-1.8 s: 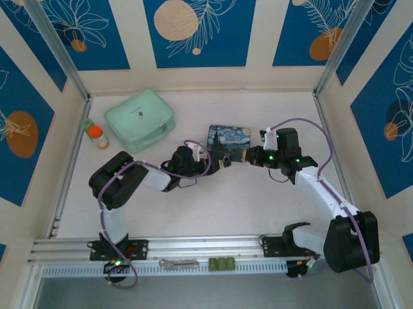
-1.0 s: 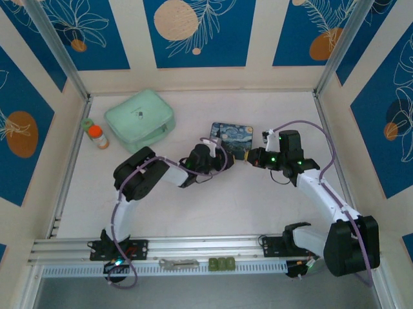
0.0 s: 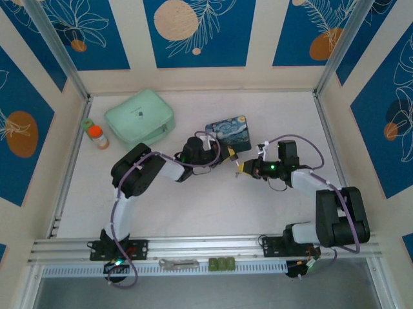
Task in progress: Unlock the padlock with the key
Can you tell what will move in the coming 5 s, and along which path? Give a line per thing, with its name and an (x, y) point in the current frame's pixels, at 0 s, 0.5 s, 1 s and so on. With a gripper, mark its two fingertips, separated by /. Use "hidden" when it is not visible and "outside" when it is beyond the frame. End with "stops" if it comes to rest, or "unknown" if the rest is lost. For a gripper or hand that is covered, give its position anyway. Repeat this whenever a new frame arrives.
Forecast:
small silver keys on a ring: (237, 169) (238, 166) (237, 165) (234, 165) (234, 165) (234, 164) (233, 162) stops
robot's right gripper: (240, 168)/(240, 168) (240, 166)/(240, 166) (238, 164)/(238, 164) (236, 164)/(236, 164) (235, 163)/(236, 163) (236, 165)/(236, 165) (236, 163)/(236, 163) (235, 161)/(235, 161) (234, 158)/(234, 158) (238, 156)/(238, 156) (233, 161)/(233, 161)

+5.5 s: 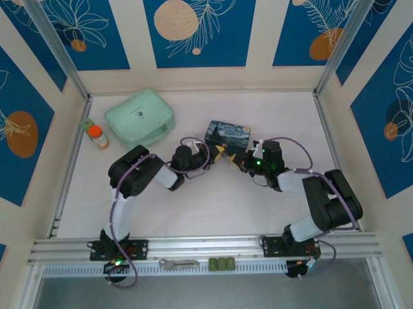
Starry Night tin box: (228, 137) (227, 135) (228, 133) (228, 136) (231, 137) (234, 139) (228, 135) (232, 133) (237, 142) (235, 143) (233, 144)
small padlock: (224, 153) (223, 150) (223, 148) (227, 151) (229, 151) (231, 150) (226, 147) (230, 145) (236, 153) (234, 156) (233, 159)
small silver keys on a ring: (229, 160) (227, 157) (228, 154) (231, 156) (232, 156) (234, 156) (230, 153) (233, 153) (239, 160) (237, 164) (236, 169)
robot's left gripper: (223, 151)/(223, 150) (222, 149)/(222, 149) (223, 145)/(223, 145) (228, 149)/(228, 149) (228, 148)/(228, 148) (232, 148)/(232, 148) (227, 144)/(227, 144) (229, 143)/(229, 143) (234, 150)/(235, 150) (233, 159)/(233, 159) (231, 164)/(231, 164)
robot's right gripper: (231, 159)/(231, 159) (229, 157)/(229, 157) (229, 153)/(229, 153) (232, 154)/(232, 154) (232, 152)/(232, 153) (235, 154)/(235, 154) (230, 150)/(230, 150) (234, 147)/(234, 155) (245, 144)/(249, 157) (247, 151)/(253, 162) (242, 159)/(251, 166)

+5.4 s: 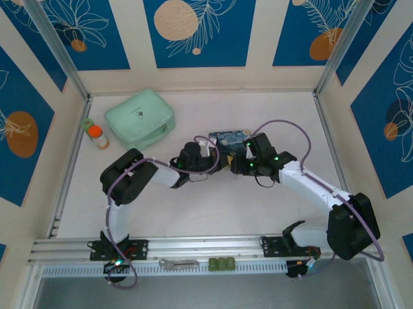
small padlock: (232, 162) hidden hidden hidden hidden (230, 163) (231, 163) (229, 169) (227, 172) hidden hidden
robot's left gripper: (232, 162)/(232, 162) (232, 161)/(233, 161) (232, 161)/(232, 161) (232, 161)/(233, 161) (231, 160)/(231, 160) (230, 161)/(231, 161) (231, 160)/(231, 160) (230, 165)/(230, 165) (228, 170)/(228, 170) stops
robot's right gripper: (235, 167)/(245, 168) (233, 170)/(241, 166) (235, 171)/(243, 167) (236, 171)/(241, 168) (237, 169)/(237, 169) (234, 171)/(235, 171) (231, 166)/(244, 164) (244, 159)/(256, 163) (231, 170)/(241, 171) (227, 178)/(235, 176) (229, 178)/(233, 176)

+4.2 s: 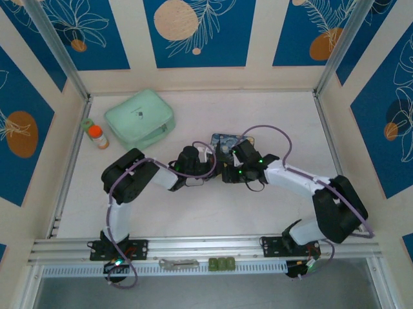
small padlock: (226, 171) hidden hidden hidden (221, 163) (223, 167) (222, 172) hidden hidden hidden hidden
small silver keys on a ring: hidden hidden hidden hidden (225, 171) (228, 176) (225, 181) (224, 182) hidden hidden hidden
robot's left gripper: (228, 169)/(228, 169) (227, 168)/(227, 168) (227, 167)/(227, 167) (226, 166)/(226, 166) (223, 161)/(223, 161) (225, 166)/(225, 166) (218, 174)/(221, 171) (196, 162)/(200, 157) (192, 160)/(197, 155) (191, 160)/(196, 155) (197, 150)/(201, 145)
robot's right gripper: (226, 177)/(235, 176) (228, 179)/(234, 177) (231, 177)/(232, 176) (228, 177)/(228, 177) (223, 172)/(223, 172) (221, 171)/(233, 172) (227, 165)/(241, 165) (215, 172)/(228, 169) (219, 178)/(230, 176) (218, 177)/(228, 175) (227, 173)/(230, 173)

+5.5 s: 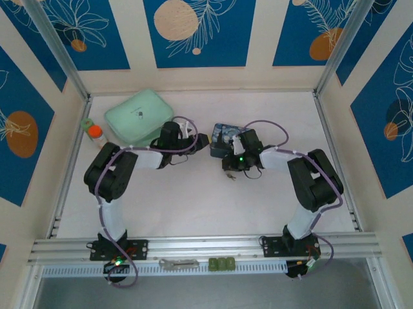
small padlock: (226, 166) (223, 163) (222, 162) (221, 162) hidden hidden (218, 160) stops
small silver keys on a ring: (230, 176) (226, 171) (226, 171) (222, 169) hidden hidden (216, 167) stops
robot's left gripper: (206, 145)/(211, 141) (208, 145)/(215, 142) (205, 142)/(211, 138) (204, 137)/(210, 134) (199, 127)/(205, 124) (201, 126)/(207, 122) (199, 129)/(206, 125) (198, 130)/(205, 127) (191, 140)/(197, 137) (210, 163)/(218, 164) (211, 158)/(220, 159)
robot's right gripper: (224, 167)/(226, 167) (222, 163)/(224, 163) (219, 164)/(221, 164) (218, 166)/(226, 167) (214, 169)/(225, 170) (219, 168)/(225, 169) (222, 156)/(230, 159) (226, 159)/(234, 161) (221, 157)/(232, 160) (241, 133)/(252, 137) (241, 134)/(251, 138)

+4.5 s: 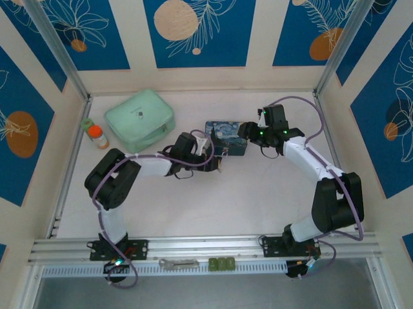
small silver keys on a ring: (217, 167) (217, 167) (217, 167) (216, 167) (215, 166) (224, 163) (225, 163) hidden hidden hidden hidden
robot's left gripper: (209, 163)/(218, 164) (211, 158)/(220, 159) (210, 160)/(220, 161) (196, 133)/(205, 131) (202, 125)/(211, 123) (201, 129)/(210, 128) (200, 129)/(209, 129) (199, 124)/(209, 124) (198, 130)/(208, 129) (198, 128)/(207, 126) (198, 127)/(207, 125)
robot's right gripper: (241, 133)/(252, 137) (241, 133)/(251, 138) (240, 138)/(248, 142) (217, 162)/(226, 165) (216, 160)/(219, 161) (227, 161)/(227, 161) (232, 164)/(241, 163) (220, 164)/(232, 163) (224, 156)/(231, 155) stops

